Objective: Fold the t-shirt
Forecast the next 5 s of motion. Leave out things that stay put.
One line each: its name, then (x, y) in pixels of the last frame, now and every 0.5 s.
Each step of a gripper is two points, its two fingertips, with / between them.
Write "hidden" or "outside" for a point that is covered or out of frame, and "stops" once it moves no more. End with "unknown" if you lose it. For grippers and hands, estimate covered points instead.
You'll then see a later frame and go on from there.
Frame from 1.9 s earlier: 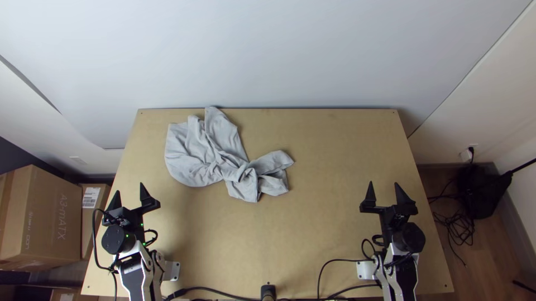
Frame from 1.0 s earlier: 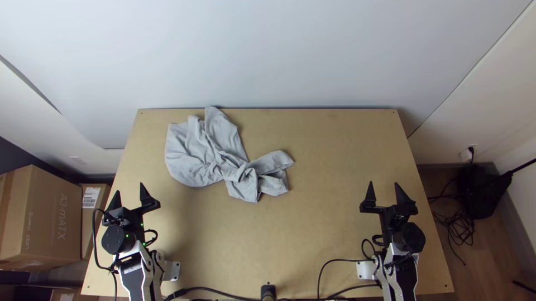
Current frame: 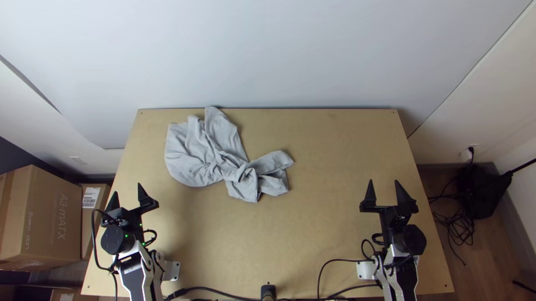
robot's left gripper: (118, 191)/(144, 182) (105, 184)/(135, 176) (74, 150)/(108, 141) (68, 123)/(104, 115) (82, 137)/(114, 127) (79, 141)/(110, 129) (85, 149)/(114, 136) (83, 152)/(112, 138) stops
robot's right gripper: (370, 179)/(397, 180) (388, 170)/(420, 171) (412, 135)/(450, 135) (377, 85)/(415, 77) (300, 118)/(327, 105) (264, 167)/(287, 156) (251, 189)/(271, 182) (246, 189)/(265, 183) (240, 182)/(259, 177) stops

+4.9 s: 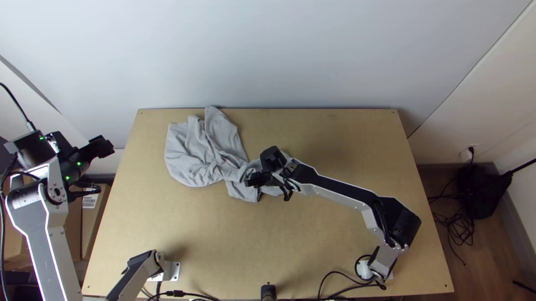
grey t-shirt: (220, 157) (220, 157) (222, 158) (224, 158) (230, 159) (238, 159) (241, 159) (244, 160) (247, 159) (250, 157) (253, 146)
robot's left gripper: (80, 153)/(110, 139) (90, 153)/(119, 140) (123, 138)/(150, 134) (149, 136)/(172, 133) (151, 130)/(172, 125) (159, 135)/(181, 133) (164, 160)/(185, 167) (173, 167)/(192, 178) (181, 165)/(199, 176) (183, 152)/(201, 162) (184, 140)/(184, 140)
robot's right gripper: (242, 179)/(262, 174) (245, 178)/(265, 173) (261, 181)/(281, 174) (274, 188)/(294, 181) (288, 185)/(309, 178) (316, 161)/(337, 160) (316, 158)/(337, 158) (316, 158)/(337, 158) (316, 159)/(337, 160) (316, 161)/(337, 162) (321, 132)/(342, 134)

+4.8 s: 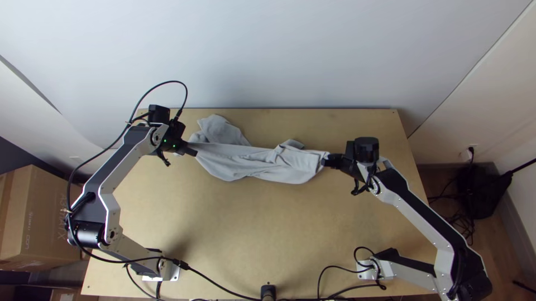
grey t-shirt: (252, 156) (255, 132) (255, 112) (249, 122) (256, 182) (260, 193) (263, 199) (265, 186) (263, 176) stops
robot's left gripper: (177, 142)/(197, 151) (177, 123)/(177, 123) (146, 81)/(146, 81) (82, 93)/(82, 93) (49, 148)/(49, 148) (162, 143)/(162, 143) (199, 141)/(199, 141) (200, 115)/(216, 116) (194, 95)/(213, 95) (168, 86)/(189, 83) (153, 94)/(178, 93)
robot's right gripper: (319, 153)/(339, 155) (326, 108)/(349, 110) (338, 68)/(366, 66) (415, 61)/(449, 55) (463, 101)/(492, 87) (345, 114)/(370, 111) (317, 126)/(336, 128) (313, 106)/(330, 109) (323, 97)/(341, 103) (362, 102)/(380, 113) (360, 158)/(376, 174)

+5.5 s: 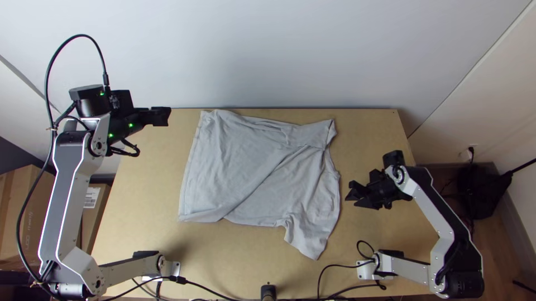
robot's left gripper: (149, 109)/(174, 109) (146, 115)/(172, 116) (140, 119)/(167, 122) (156, 165)/(177, 179) (166, 200)/(178, 220) (174, 208)/(183, 227) (183, 208)/(191, 225) (192, 183)/(192, 183) (195, 167)/(207, 178) (184, 167)/(195, 173) (188, 176)/(198, 179)
robot's right gripper: (340, 196)/(359, 206) (330, 208)/(349, 215) (326, 208)/(345, 214) stops

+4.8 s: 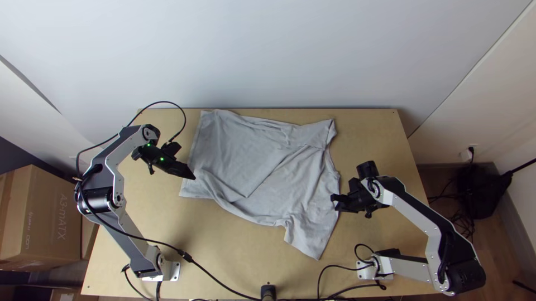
grey t-shirt: (266, 174) (266, 174) (266, 174) (266, 172) (265, 160) (265, 148) (262, 140) (260, 133) (259, 152) (261, 214) (264, 216)
robot's left gripper: (187, 176)/(198, 179) (188, 178)/(198, 181) (190, 180)/(200, 184) (192, 180)/(202, 184) (185, 166)/(198, 170) (164, 140)/(187, 145) (121, 93)/(154, 95) (67, 66)/(110, 65) outside (80, 144)/(119, 143) (160, 163)/(183, 161)
robot's right gripper: (326, 206)/(345, 211) (326, 206)/(345, 211) (326, 206)/(345, 211) (326, 206)/(345, 211) (332, 197)/(352, 202) (337, 148)/(359, 150) (347, 86)/(374, 85) (390, 40)/(426, 39) outside (401, 125)/(427, 120) (323, 156)/(343, 157)

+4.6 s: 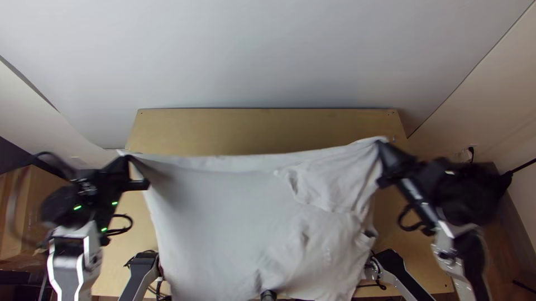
grey t-shirt: (261, 226) (264, 213) (267, 201) (270, 189) (270, 181) (270, 176) (270, 178) (270, 181) stops
robot's left gripper: (113, 153)/(146, 153) (164, 161)/(186, 159) (180, 143)/(199, 141) (186, 122)/(204, 120) (188, 114)/(205, 111) (183, 113)/(201, 110) (183, 122)/(202, 119) (182, 134)/(201, 131) (184, 150)/(203, 147) (183, 151)/(202, 148) (165, 151)/(185, 147)
robot's right gripper: (366, 138)/(389, 134) (320, 156)/(340, 157) (322, 135)/(340, 140) (323, 117)/(341, 122) (325, 107)/(341, 113) (326, 111)/(343, 117) (329, 119)/(347, 125) (332, 136)/(350, 143) (331, 146)/(349, 152) (336, 149)/(354, 156) (351, 168)/(372, 177)

